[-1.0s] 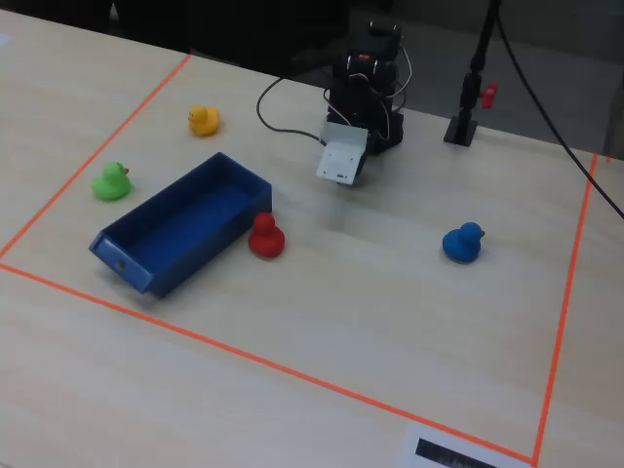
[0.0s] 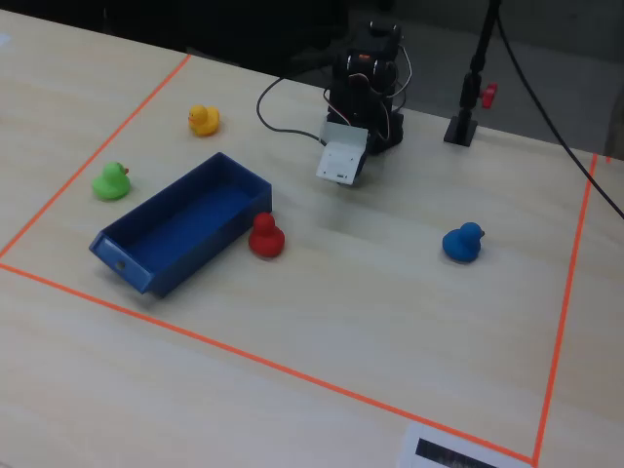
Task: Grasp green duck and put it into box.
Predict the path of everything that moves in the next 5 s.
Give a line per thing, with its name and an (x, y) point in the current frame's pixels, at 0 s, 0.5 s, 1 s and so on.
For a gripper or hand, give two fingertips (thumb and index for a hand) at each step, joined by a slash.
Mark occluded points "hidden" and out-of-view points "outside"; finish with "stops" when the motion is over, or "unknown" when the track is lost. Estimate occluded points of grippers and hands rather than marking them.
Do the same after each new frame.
human hand: outside outside outside outside outside outside (605, 203)/(602, 214) (584, 213)/(579, 228) (576, 221)/(571, 239) (575, 221)/(571, 239) (579, 214)/(575, 229)
gripper: (342, 185)/(342, 185) (342, 185)/(344, 186) (342, 185)/(344, 186) (326, 160)/(326, 160) (188, 133)/(195, 140) (87, 108)/(88, 119) (106, 146)/(112, 174) (99, 165)/(105, 193) (98, 173)/(104, 201) (96, 176)/(99, 192) (96, 176)/(97, 180)

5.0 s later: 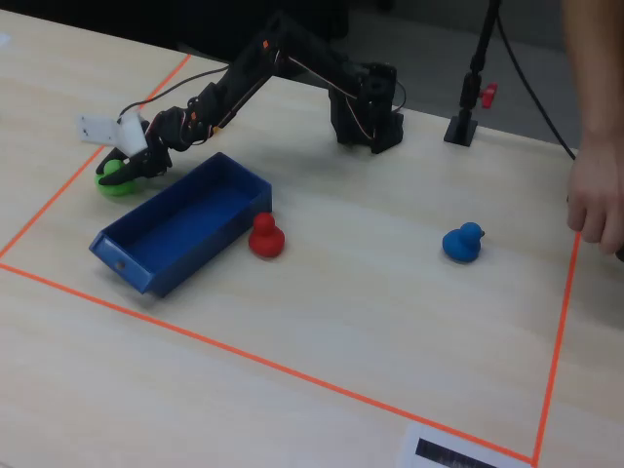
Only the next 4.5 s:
green rubber duck: (115, 179) (100, 146) (169, 161) (187, 172) (229, 191) (238, 195) stops
gripper: (96, 176)/(97, 180) (78, 145)/(79, 147) (143, 164)/(145, 166) (175, 182)/(177, 184) (163, 179)/(171, 189) (280, 177)/(280, 177) (341, 181)/(341, 181) stops

